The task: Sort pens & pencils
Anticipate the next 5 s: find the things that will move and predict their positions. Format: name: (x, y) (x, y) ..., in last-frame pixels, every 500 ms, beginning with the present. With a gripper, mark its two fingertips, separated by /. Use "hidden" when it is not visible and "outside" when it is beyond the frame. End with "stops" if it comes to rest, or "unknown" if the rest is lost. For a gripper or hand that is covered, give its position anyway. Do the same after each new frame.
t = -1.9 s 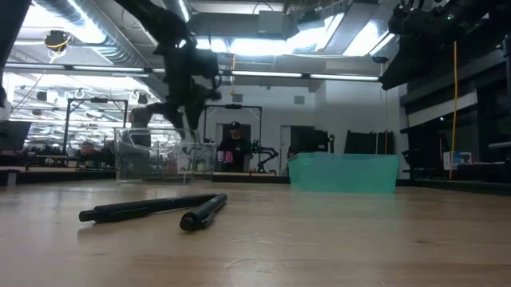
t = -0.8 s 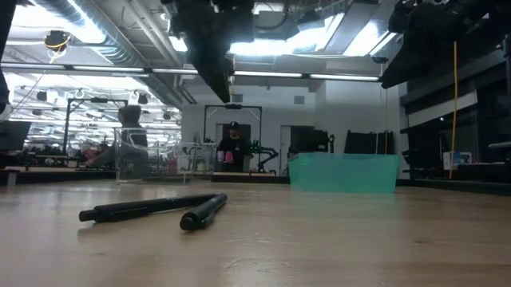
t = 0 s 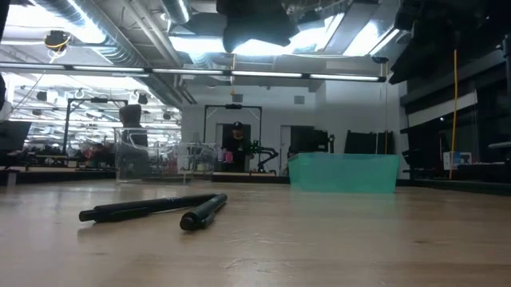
black pen: (149, 207) (149, 207) (149, 207) (149, 207) (149, 207) (149, 207) (149, 207) (149, 207) (147, 207) (144, 206) (164, 164)
robot's left gripper: (288, 42)/(291, 34) (285, 43)/(291, 33) (254, 82)/(265, 72) (194, 130)/(203, 125) (163, 148)/(183, 141) (157, 154)/(181, 146) (159, 154)/(183, 147) (160, 154)/(184, 146) (147, 190)/(171, 186) (135, 215)/(156, 216) (137, 213)/(140, 214)
robot's right gripper: (395, 72)/(392, 84) (409, 65)/(405, 78) (412, 66)/(407, 79) (412, 66)/(407, 79) (409, 64)/(404, 77) (388, 37)/(370, 59) outside/(315, 28) (299, 18)/(298, 20) outside outside outside

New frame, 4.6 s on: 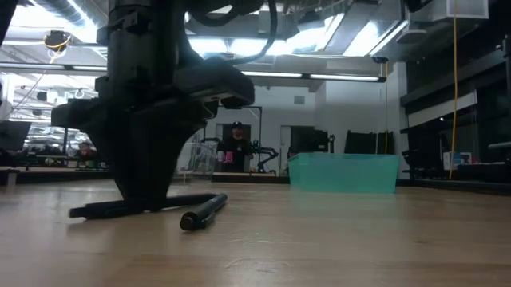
black pen: (144, 206) (169, 154) (195, 103) (199, 93) (190, 110) (179, 137) (172, 161) (169, 176) stops
robot's left gripper: (131, 215)/(145, 216) (141, 205)/(143, 205) (188, 108)/(190, 107) (204, 89)/(206, 88) (191, 110)/(192, 109) (178, 139)/(179, 139) (172, 158)/(173, 159) (168, 159)/(178, 160) (184, 135)/(195, 133) (206, 97)/(219, 92) (209, 72)/(225, 64)

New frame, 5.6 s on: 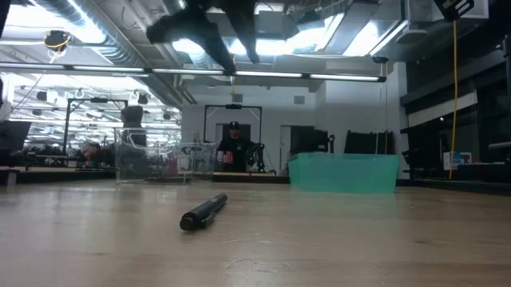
black pen: (204, 212) (204, 212) (203, 212) (197, 212) (174, 210) (204, 122) (212, 71) (172, 111) (172, 143) (167, 171) (165, 176)
robot's left gripper: (234, 71)/(253, 61) (230, 151)/(256, 142) (210, 185)/(238, 180) (189, 220)/(218, 219) (175, 220)/(178, 220) (215, 133)/(217, 133) (219, 62)/(221, 62) (173, 109)/(174, 109) (178, 145)/(180, 145) (167, 123)/(176, 123) (158, 69)/(166, 64)

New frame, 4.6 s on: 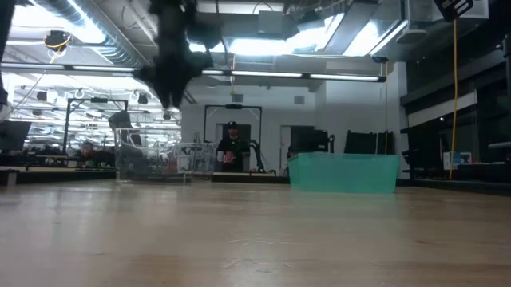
robot's left gripper: (167, 110)/(176, 109) (154, 61)/(161, 56) (165, 13)/(167, 3) (161, 40)/(157, 27) (142, 32)/(134, 20) (129, 25)/(119, 13) (129, 37)/(119, 25) stops
robot's right gripper: outside outside outside outside outside outside (433, 29)/(431, 30) (420, 50)/(418, 51) (420, 60)/(418, 61) stops

